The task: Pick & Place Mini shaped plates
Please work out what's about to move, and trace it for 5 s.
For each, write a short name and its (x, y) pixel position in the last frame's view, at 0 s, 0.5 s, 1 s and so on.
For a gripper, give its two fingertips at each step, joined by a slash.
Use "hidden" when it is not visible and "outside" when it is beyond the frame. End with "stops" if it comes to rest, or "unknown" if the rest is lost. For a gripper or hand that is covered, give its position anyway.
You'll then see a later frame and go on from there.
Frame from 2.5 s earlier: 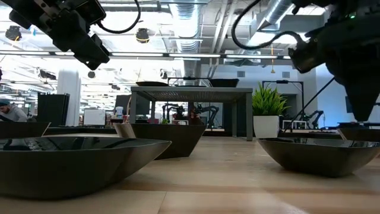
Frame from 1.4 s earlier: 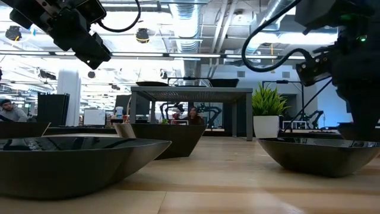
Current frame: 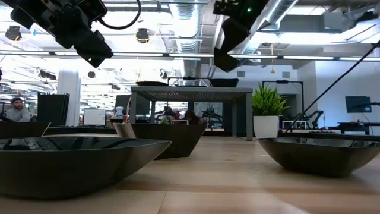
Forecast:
black square mini bowl: (226, 61) (225, 83) (224, 83) (224, 83) (224, 83) hidden hidden hidden (224, 83) stops
black square mini bowl: (160, 140) (160, 140) (160, 140) (160, 140) (160, 140) (160, 140) (162, 136) (177, 110) (212, 52) (230, 58) (225, 69)
robot's left gripper: (110, 55)/(105, 50) (111, 54)/(106, 49) (111, 54)/(106, 49) (111, 54)/(106, 49) (114, 51)/(108, 46) (114, 50)/(108, 45) stops
robot's right gripper: (219, 57)/(219, 57) (220, 64)/(221, 64) (209, 49)/(210, 50) (222, 37)/(223, 45) (184, 93)/(183, 95) (178, 104)/(177, 107) (181, 135)/(179, 133) (172, 103)/(172, 103) (219, 38)/(219, 38) (234, 53)/(234, 53) (226, 67)/(226, 66)

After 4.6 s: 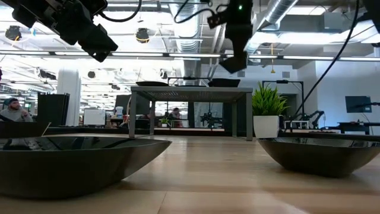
black square mini bowl: (233, 64) (223, 71) (224, 77) (224, 82) stops
black square mini bowl: (18, 134) (18, 134) (18, 134) (18, 134) (18, 134) (18, 134) (18, 134) (18, 134) (21, 134) (60, 115) (107, 92)
robot's left gripper: (115, 48)/(110, 43) (115, 48)/(110, 43) (115, 47)/(110, 42) (117, 42)/(113, 35) (119, 72)/(117, 64) (80, 82)/(77, 73) (17, 107)/(13, 101) (1, 123)/outside (4, 131)/(1, 126) (33, 111)/(33, 111) (109, 74)/(109, 74)
robot's right gripper: (236, 60)/(236, 60) (226, 67)/(226, 67) (224, 67)/(225, 66) (241, 64)/(240, 65) (226, 27)/(226, 27) (223, 25)/(224, 27) (199, 34)/(202, 38) (189, 45)/(193, 47) (190, 47)/(194, 49) (189, 40)/(190, 44) (160, 39)/(159, 44)

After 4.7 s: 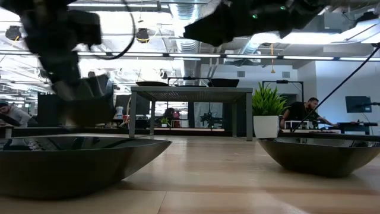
black square mini bowl: (85, 102) (122, 86) (127, 77) (135, 73) (146, 79) (167, 70) (187, 71) (206, 74) (221, 77) (222, 81) (222, 81)
robot's left gripper: (74, 85)/(74, 85) (108, 77)/(108, 77) (106, 70)/(105, 70) (112, 68)/(111, 68) (135, 51)/(129, 50) (144, 48)/(140, 47) (144, 52)/(140, 51) (146, 48)/(142, 47) (147, 47)/(143, 46) (145, 46)/(142, 43) (31, 87)/(22, 79)
robot's right gripper: (184, 28)/(183, 33) (151, 54)/(149, 57) (147, 64)/(144, 66) (150, 68)/(150, 68) (150, 71)/(150, 71) (169, 67)/(169, 67) (217, 44)/(217, 44) (223, 64)/(223, 64) (225, 70)/(225, 70) (220, 60)/(220, 60) (245, 52)/(243, 52)

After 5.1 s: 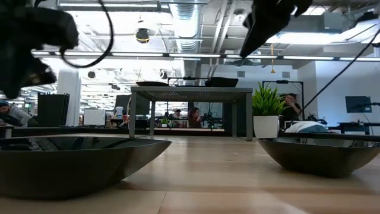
black square mini bowl: hidden hidden hidden hidden hidden hidden hidden hidden hidden (41, 117) (104, 99)
robot's left gripper: (13, 97)/(3, 89) outside outside outside outside outside outside outside outside (54, 127)/(54, 127) (110, 113)/(110, 112)
robot's right gripper: (242, 56)/(241, 57) (212, 72)/(212, 73) (198, 80)/(199, 81) (189, 60)/(188, 62) (189, 57)/(187, 59) (188, 57)/(187, 59) (188, 56)/(187, 58) (188, 56)/(187, 58) (168, 58)/(166, 59) (152, 36)/(146, 38) (130, 56)/(124, 55)

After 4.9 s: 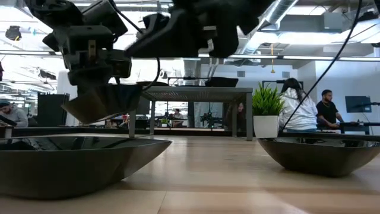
black square mini bowl: (103, 102) (109, 86) (113, 84) (126, 89) (153, 99) (199, 77) (222, 52) (222, 64) (221, 77) (221, 81) (221, 81)
robot's left gripper: (109, 113)/(109, 112) (113, 102)/(113, 101) (119, 99)/(119, 97) (124, 100)/(125, 94) (129, 101)/(129, 91) (142, 88)/(141, 79) (153, 76)/(151, 67) (153, 75)/(151, 67) (153, 74)/(152, 65) (153, 73)/(151, 64) (96, 36)/(82, 19)
robot's right gripper: (133, 50)/(126, 49) (125, 68)/(119, 66) (126, 67)/(124, 67) (127, 70)/(126, 70) (145, 83)/(144, 83) (200, 77)/(200, 77) (212, 38)/(212, 38) (216, 63)/(216, 63) (216, 70)/(215, 69) (218, 46)/(217, 46) (246, 20)/(243, 23)

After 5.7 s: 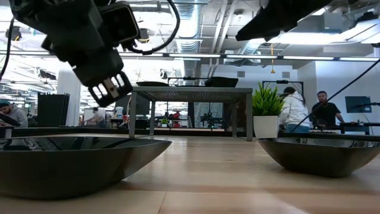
black oval mini plate: (62, 165) (62, 165) (62, 165) (62, 165) (60, 158) (45, 148) (85, 93) (133, 49) (146, 54) (152, 71) (153, 83)
robot's left gripper: (107, 69)/(96, 51) (53, 75)/(31, 53) (62, 83)/(42, 65) (68, 127)/(52, 115) (70, 140)/(57, 128) (75, 148)/(66, 140) (96, 98)/(96, 98) (137, 45)/(137, 45) (146, 46)/(146, 46) (145, 69)/(145, 69) (146, 81)/(147, 80)
robot's right gripper: (239, 33)/(237, 36) (218, 19)/(218, 25) (202, 18)/(203, 25) outside outside outside outside outside/(203, 9) (198, 12)/(199, 20) (203, 3)/(203, 13) outside/(203, 10)

